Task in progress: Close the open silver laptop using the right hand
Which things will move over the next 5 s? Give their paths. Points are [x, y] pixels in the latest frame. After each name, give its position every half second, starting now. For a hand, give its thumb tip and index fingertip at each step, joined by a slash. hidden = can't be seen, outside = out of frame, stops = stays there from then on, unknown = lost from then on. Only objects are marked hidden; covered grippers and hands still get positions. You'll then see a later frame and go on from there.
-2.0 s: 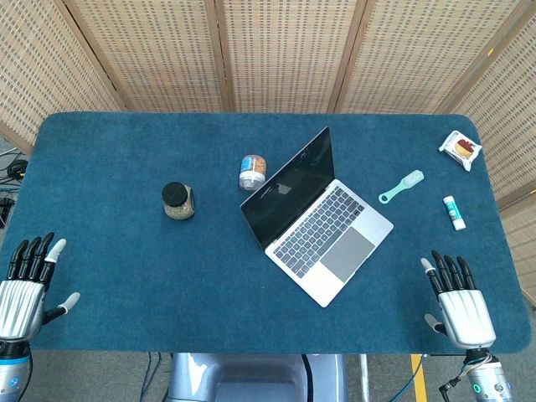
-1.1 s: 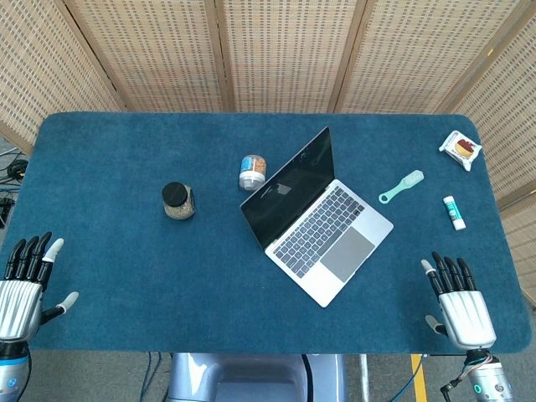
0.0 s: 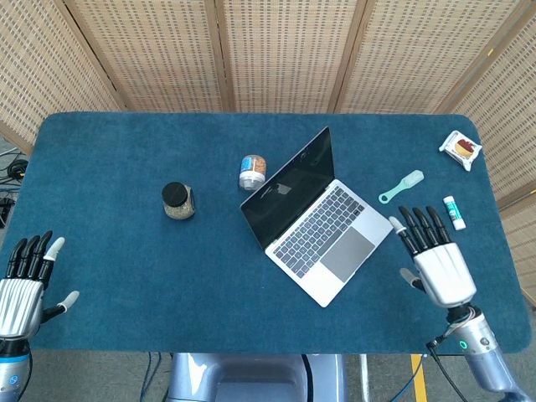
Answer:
silver laptop: [315, 219] [315, 219] [315, 219] [315, 219] [315, 219] [315, 219] [315, 219] [315, 220] [317, 222] [320, 224] [325, 229]
right robot hand: [402, 271]/[391, 219] [368, 241]/[345, 198] [334, 221]/[307, 184] [316, 212]/[291, 180] [299, 207]/[274, 180] [282, 201]/[259, 176] [277, 199]/[257, 176] [280, 199]/[262, 177] [286, 197]/[269, 175] [294, 195]/[277, 173] [313, 193]/[296, 172]

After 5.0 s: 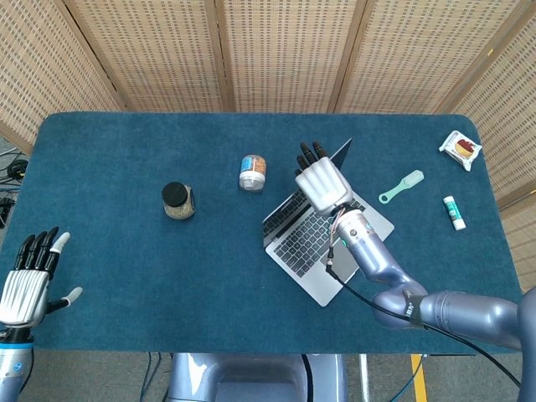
silver laptop: [325, 229] [328, 233] [330, 236] [331, 238] stops
left robot hand: [80, 289]/[68, 234] [81, 289]/[69, 234] [83, 290]/[72, 235] [84, 292]/[73, 237] [85, 292]/[74, 237] [85, 293]/[75, 238] stops
right robot hand: [313, 193]/[296, 172] [331, 193]/[315, 172] [343, 204]/[327, 183] [347, 217]/[329, 197] [358, 222]/[342, 201] [367, 228]/[351, 208] [373, 236]/[359, 217] [375, 242]/[362, 224] [378, 250]/[368, 236] [375, 257]/[365, 244] [374, 255]/[364, 242]

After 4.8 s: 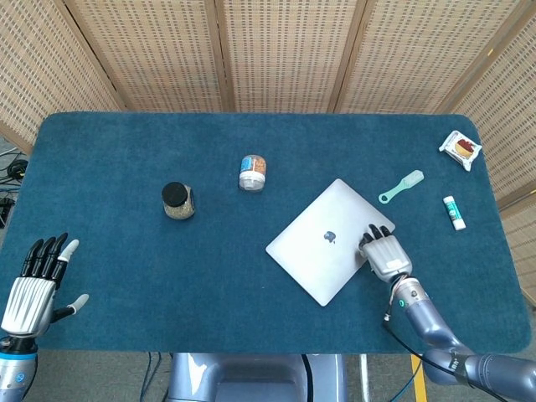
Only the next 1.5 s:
right robot hand: [370, 260]/[360, 247] [378, 250]/[368, 235] [415, 245]/[400, 205] [424, 285]/[423, 229]

